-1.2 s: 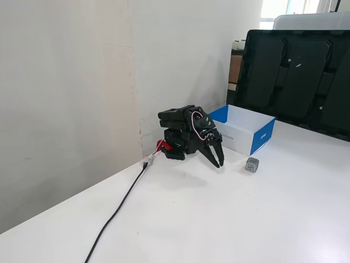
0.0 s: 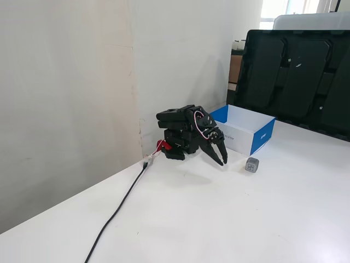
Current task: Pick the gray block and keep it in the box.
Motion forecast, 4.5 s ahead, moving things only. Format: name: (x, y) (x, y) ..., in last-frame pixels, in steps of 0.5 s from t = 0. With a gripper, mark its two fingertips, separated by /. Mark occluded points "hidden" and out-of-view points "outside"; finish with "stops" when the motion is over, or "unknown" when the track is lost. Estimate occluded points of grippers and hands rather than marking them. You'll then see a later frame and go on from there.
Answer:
black robot gripper: (223, 165)/(226, 163) (234, 136)/(237, 134) (238, 140)/(253, 137) (243, 155)/(267, 155) (246, 164)/(264, 167) (242, 154)/(256, 153) (237, 133)/(254, 126) (231, 113)/(251, 99) (236, 130)/(248, 124) (230, 153)/(234, 152)

